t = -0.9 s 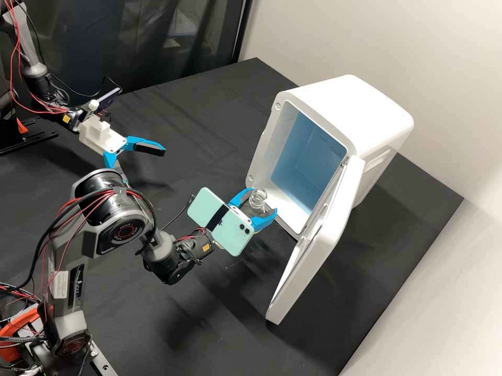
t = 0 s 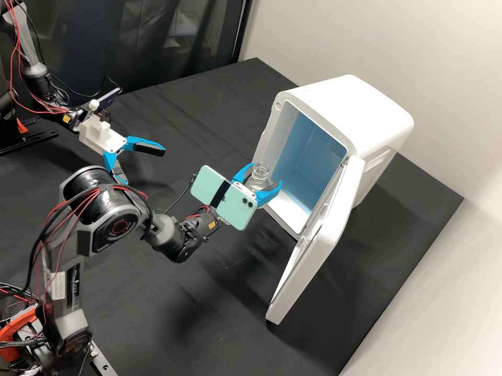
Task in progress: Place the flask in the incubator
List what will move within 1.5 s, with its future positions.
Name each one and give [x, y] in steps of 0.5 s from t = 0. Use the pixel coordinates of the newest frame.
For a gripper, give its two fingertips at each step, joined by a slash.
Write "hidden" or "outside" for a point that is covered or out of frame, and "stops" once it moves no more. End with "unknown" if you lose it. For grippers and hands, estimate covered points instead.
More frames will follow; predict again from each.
clear glass flask: [256, 183] [268, 186] [280, 181] [289, 175]
right gripper: [253, 164]/[281, 183] [266, 171]/[290, 191] [279, 166]/[301, 185] [287, 161]/[309, 181]

